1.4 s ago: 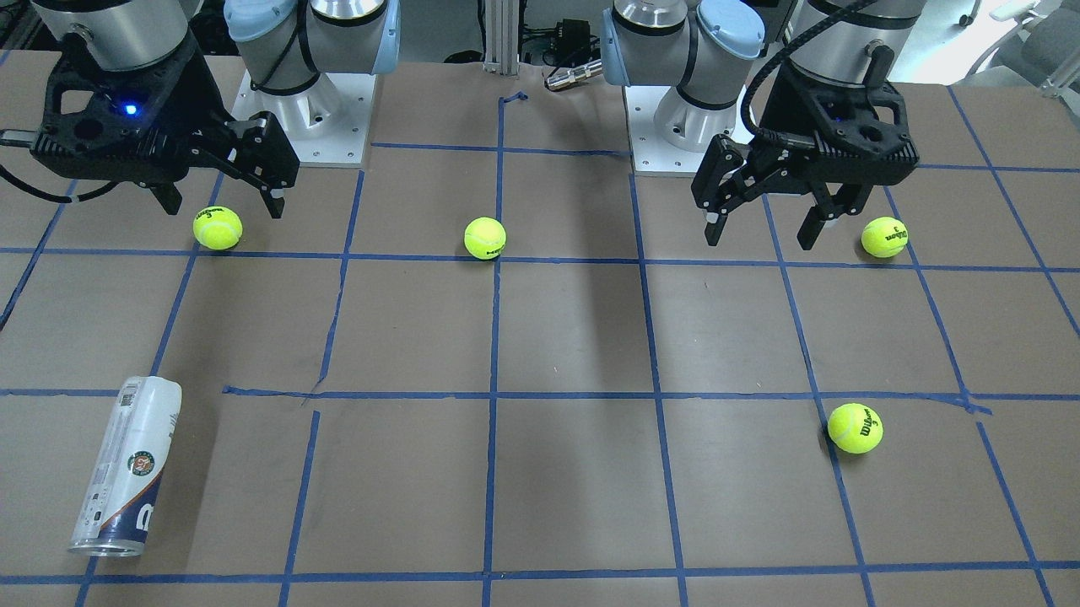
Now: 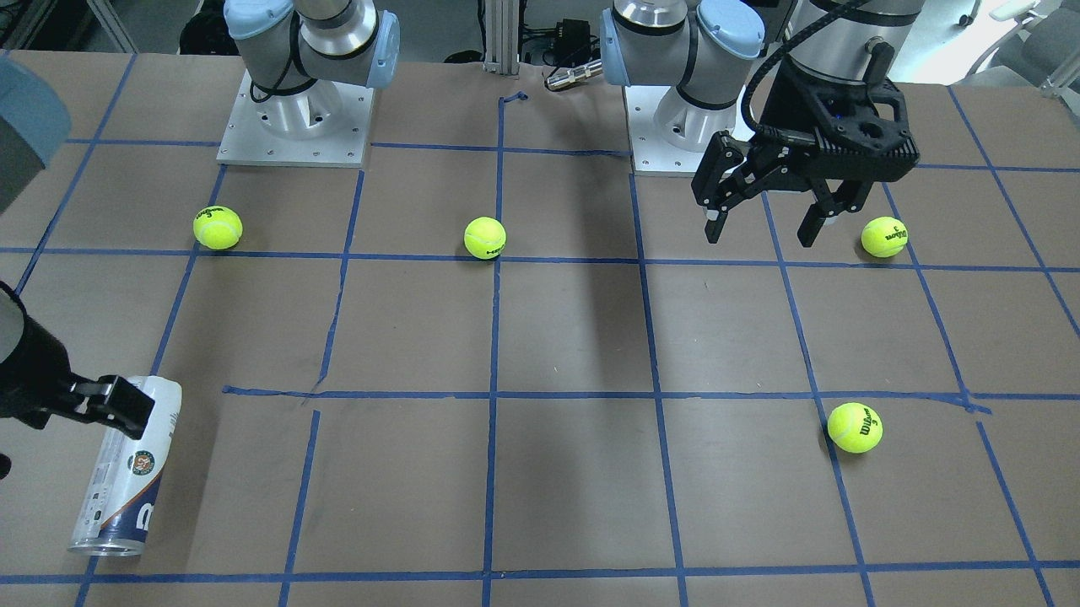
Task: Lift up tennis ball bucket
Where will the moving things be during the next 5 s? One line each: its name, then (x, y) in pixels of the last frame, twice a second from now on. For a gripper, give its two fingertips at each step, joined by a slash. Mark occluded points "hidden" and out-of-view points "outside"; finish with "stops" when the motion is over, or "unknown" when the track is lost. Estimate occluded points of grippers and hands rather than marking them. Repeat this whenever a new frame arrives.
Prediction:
clear tennis ball can with white label: (128, 467) (128, 467) (128, 467) (128, 467) (128, 467) (127, 467) (126, 466) (124, 457) (134, 444) (203, 413) (284, 392)
robot's right gripper: (142, 427)/(54, 418) (124, 507)/(42, 499) (144, 536)/(65, 535) (153, 537)/(75, 540) (148, 544)/(71, 547) (151, 539)/(77, 541) (147, 539)/(79, 541) (149, 542)/(89, 545) (143, 525)/(80, 528) (234, 487)/(170, 493) (358, 437)/(296, 457)

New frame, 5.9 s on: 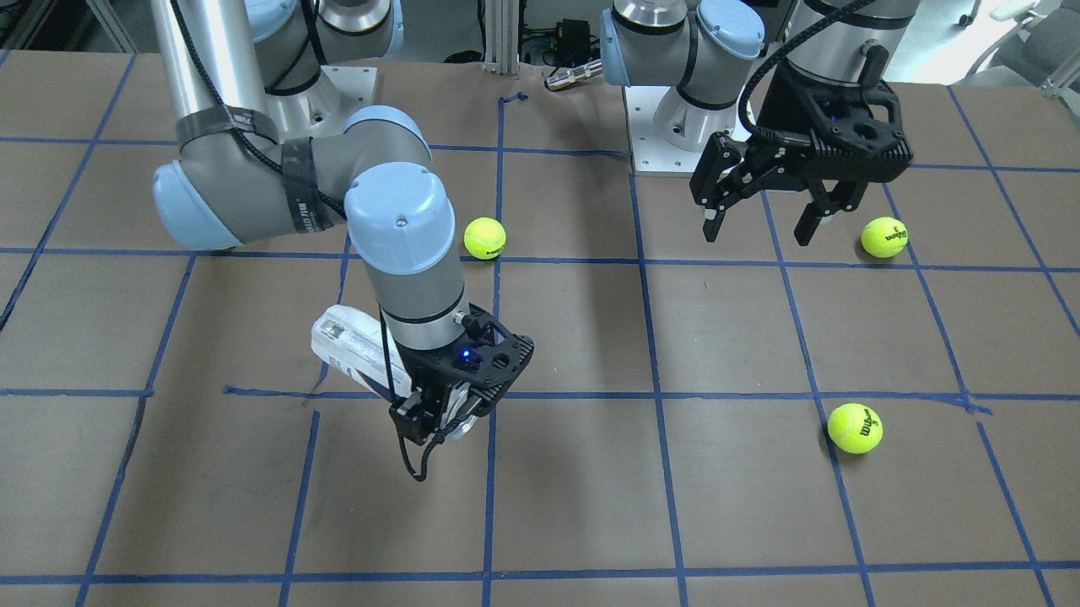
clear tennis ball can with white label: (391, 373) (429, 374) (466, 376) (504, 378) (518, 381) (530, 385) stops
robot's left gripper: (795, 242)/(711, 239) (795, 242)/(711, 239) (795, 241)/(711, 238) (798, 243)/(715, 240) (802, 255)/(718, 250) (788, 285)/(708, 279) (768, 307)/(692, 301) (700, 346)/(636, 334) (643, 382)/(593, 366) (627, 406)/(582, 390) (606, 403)/(577, 393)
robot's right gripper: (478, 388)/(443, 432) (537, 351)/(524, 398) (562, 353)/(560, 399) (577, 358)/(577, 403) (585, 357)/(585, 402) (602, 348)/(598, 405) (577, 357)/(565, 417) (479, 359)/(446, 423) (356, 319)/(290, 375) (300, 214)/(208, 233) (281, 178)/(188, 176)

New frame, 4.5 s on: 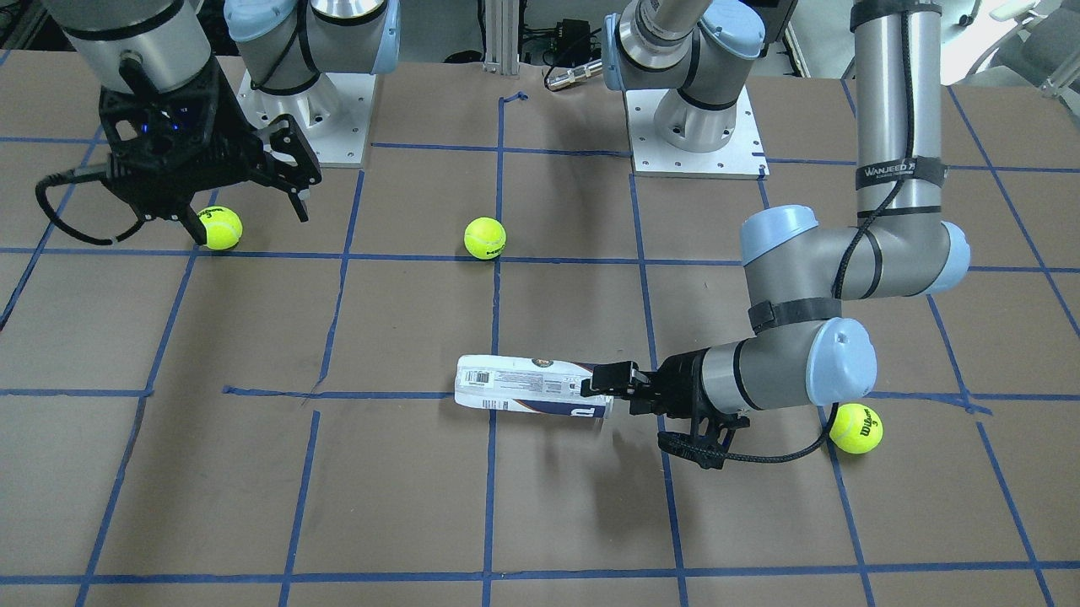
clear tennis ball can with white label: (533, 386) (534, 385) (535, 383) (551, 395) (584, 419) (617, 443) (633, 464) (626, 480) (618, 496) (630, 500) (640, 502)
robot's left gripper: (628, 406)/(583, 389) (608, 404)/(576, 393) (590, 397)/(581, 395) (570, 390)/(567, 390) (565, 391)/(561, 391) (619, 425)/(614, 424) (617, 449)/(612, 447) (598, 470)/(593, 468) (590, 473)/(585, 471) (607, 465)/(553, 450) (630, 392)/(540, 370)
robot's right gripper: (302, 219)/(210, 239) (282, 180)/(189, 178) (272, 161)/(179, 153) (256, 161)/(163, 148) (256, 162)/(163, 150) (259, 166)/(166, 157) (259, 167)/(165, 159) (259, 168)/(165, 160) (261, 168)/(167, 160) stops

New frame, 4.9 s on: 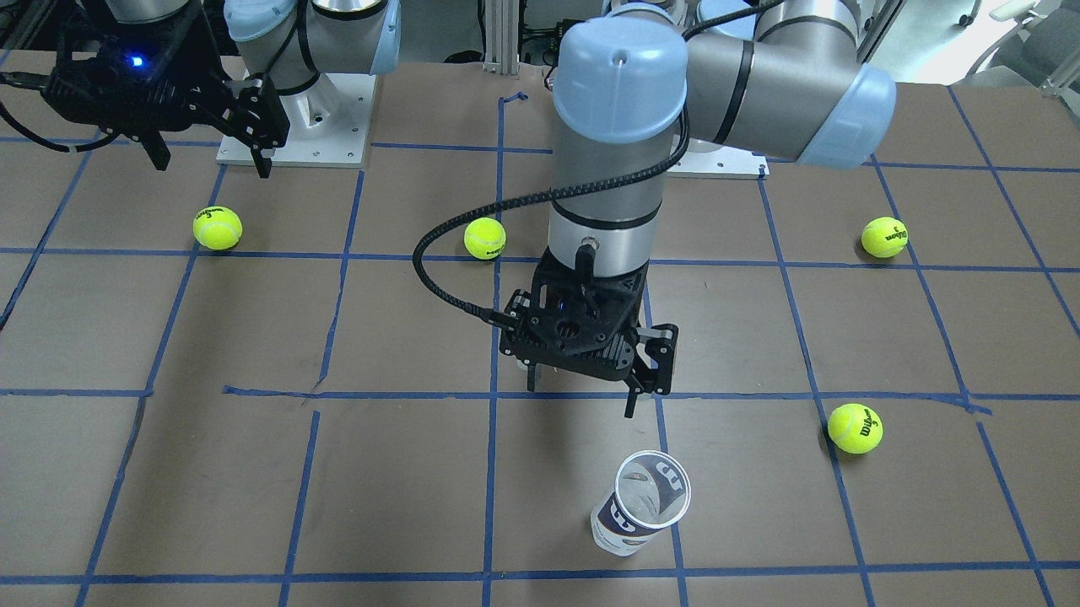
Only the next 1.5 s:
robot's left gripper: (626, 412)/(538, 390) (640, 324)/(549, 306) (698, 268)/(612, 260) (767, 219)/(680, 218)

